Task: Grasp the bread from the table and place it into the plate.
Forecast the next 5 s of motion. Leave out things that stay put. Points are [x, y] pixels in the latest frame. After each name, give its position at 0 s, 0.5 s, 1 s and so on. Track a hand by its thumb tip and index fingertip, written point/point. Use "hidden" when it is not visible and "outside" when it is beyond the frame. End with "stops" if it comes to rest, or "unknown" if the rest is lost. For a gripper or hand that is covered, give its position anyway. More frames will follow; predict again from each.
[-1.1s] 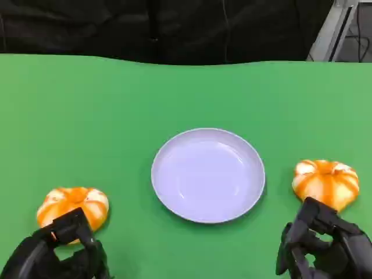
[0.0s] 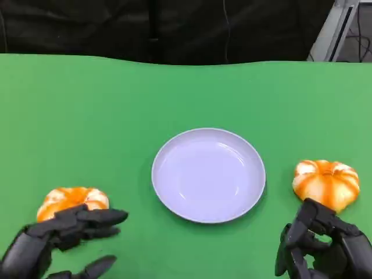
orange and white striped bread: [73, 215] [73, 215] [73, 215] [73, 215] [73, 215] [74, 212] [78, 202] [81, 197] [108, 170] [176, 136] [213, 139]
left black robot hand: [115, 257]/[127, 215] [97, 262]/[104, 191] [93, 256]/[97, 189] [90, 251]/[93, 191] [88, 247]/[90, 192] [86, 235]/[87, 197] [93, 223]/[89, 189] [96, 219]/[91, 184] [122, 192]/[118, 156] [184, 163]/[185, 123] [218, 163]/[222, 126]

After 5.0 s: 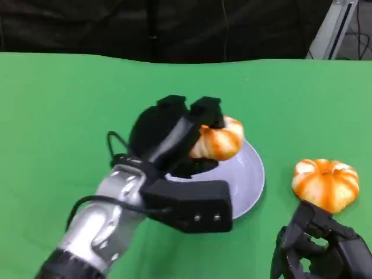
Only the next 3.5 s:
orange and white striped bread: [213, 139] [212, 153] [204, 165] [203, 181] stops
left black robot hand: [218, 163]/[222, 126] [215, 177]/[222, 141] [200, 182]/[217, 139] [197, 176]/[216, 109] [180, 178]/[186, 138] [112, 228]/[114, 228] [98, 246]/[88, 248] [99, 244]/[90, 245]

